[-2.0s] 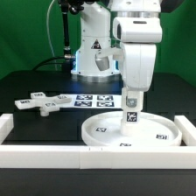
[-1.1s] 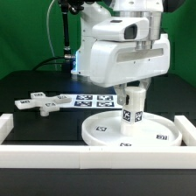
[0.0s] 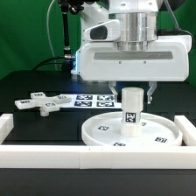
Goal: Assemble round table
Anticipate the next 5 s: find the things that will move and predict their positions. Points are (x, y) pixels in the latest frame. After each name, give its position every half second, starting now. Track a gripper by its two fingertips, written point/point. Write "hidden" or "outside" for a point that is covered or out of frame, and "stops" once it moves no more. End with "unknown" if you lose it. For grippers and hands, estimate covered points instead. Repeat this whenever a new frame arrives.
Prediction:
gripper: (122, 103)/(143, 103) (124, 102)/(143, 104) (120, 100)/(151, 103) (118, 99)/(151, 99) (104, 95)/(136, 94) (98, 93)/(129, 92) (63, 90)/(93, 90) (61, 91)/(90, 90) (35, 89)/(65, 89) (31, 90)/(60, 90) (28, 92)/(56, 93)

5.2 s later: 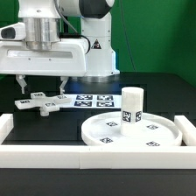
white cross-shaped table base: (43, 103) (43, 103) (43, 103) (43, 103) (43, 103) (44, 103) (49, 100) (73, 90) (97, 79) (118, 70) (124, 70)
gripper: (28, 93)/(56, 94) (28, 94)/(56, 95) (29, 95)/(56, 96) (30, 97)/(57, 99) (31, 100)/(57, 101) (31, 101)/(57, 103) (36, 102)/(53, 103) (50, 95)/(68, 95) (90, 70)/(109, 70) (106, 69)/(127, 68) (123, 65)/(145, 64)

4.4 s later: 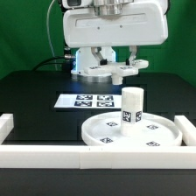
white cross-shaped table base: (116, 70) (123, 70) (129, 71) (131, 73) (130, 76) (131, 78) (131, 83) (130, 85) (131, 85) (133, 85) (134, 85)
gripper: (106, 68)/(127, 68) (120, 67)/(142, 66) (121, 68)/(143, 67) (120, 72)/(143, 71) (119, 74)/(142, 73) (121, 76)/(144, 75) (120, 82)/(142, 82) (120, 83)/(143, 83) (120, 83)/(143, 83) (123, 83)/(144, 84) (128, 82)/(140, 85)

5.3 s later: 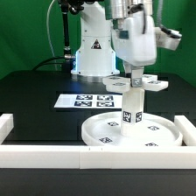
gripper: (132, 82)/(136, 86) (136, 82)/(132, 87) (138, 76)/(133, 81) (137, 74)/(138, 78) (130, 74)/(150, 76) (126, 75)/(155, 75) (121, 77)/(156, 74) (121, 76)/(154, 72) (124, 78)/(150, 72) (127, 82)/(141, 75) (128, 84)/(135, 77)

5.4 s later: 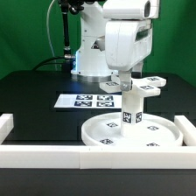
gripper: (127, 89)/(135, 81) (126, 90)/(133, 84) (124, 89)/(135, 85) (123, 88)/(144, 86) (122, 87)/(146, 87) (123, 86)/(145, 88) (127, 86)/(141, 88) (133, 86)/(135, 89) (135, 84)/(135, 89) (136, 72)/(140, 76) (131, 72)/(152, 74)

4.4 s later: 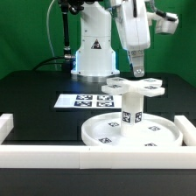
gripper: (136, 72)/(139, 74) (131, 73)/(148, 75) (129, 72)/(157, 73) (125, 72)/(161, 71) (125, 74)/(159, 70) (129, 75)/(153, 71) (131, 76)/(146, 71) (133, 78)/(137, 73) (132, 87)/(135, 80) (131, 90)/(134, 83) (130, 89)/(134, 84)

